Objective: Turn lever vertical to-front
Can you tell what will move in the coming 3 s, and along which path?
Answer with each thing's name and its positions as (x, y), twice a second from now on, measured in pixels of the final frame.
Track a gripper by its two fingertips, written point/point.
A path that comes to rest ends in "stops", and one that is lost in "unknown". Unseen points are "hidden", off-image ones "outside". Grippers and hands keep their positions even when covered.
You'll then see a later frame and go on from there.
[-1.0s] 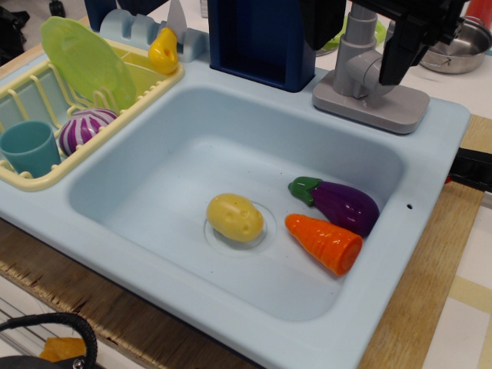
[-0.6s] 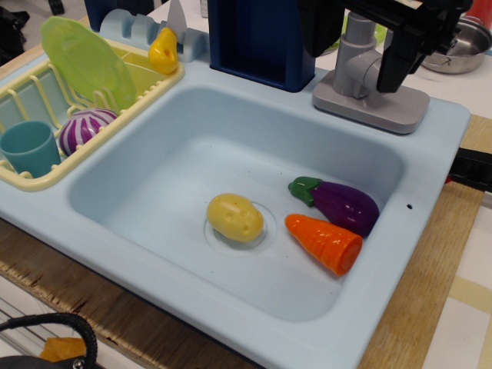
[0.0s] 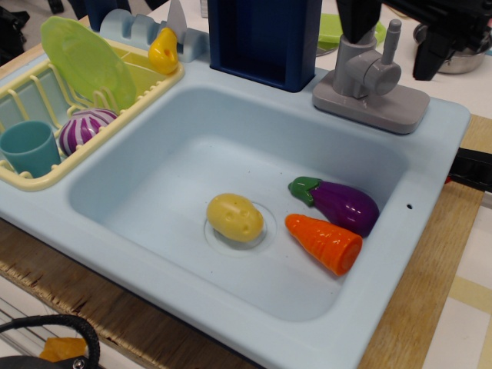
gray faucet lever: (385, 63) (385, 63) (385, 63) (382, 65) (380, 68) (379, 70) (371, 80)
black robot gripper: (354, 42)/(422, 78) (379, 32)/(440, 69) (381, 37)/(409, 57) (364, 58)/(387, 72) (346, 79)/(365, 88) (343, 85)/(363, 92) (274, 211)/(289, 217)

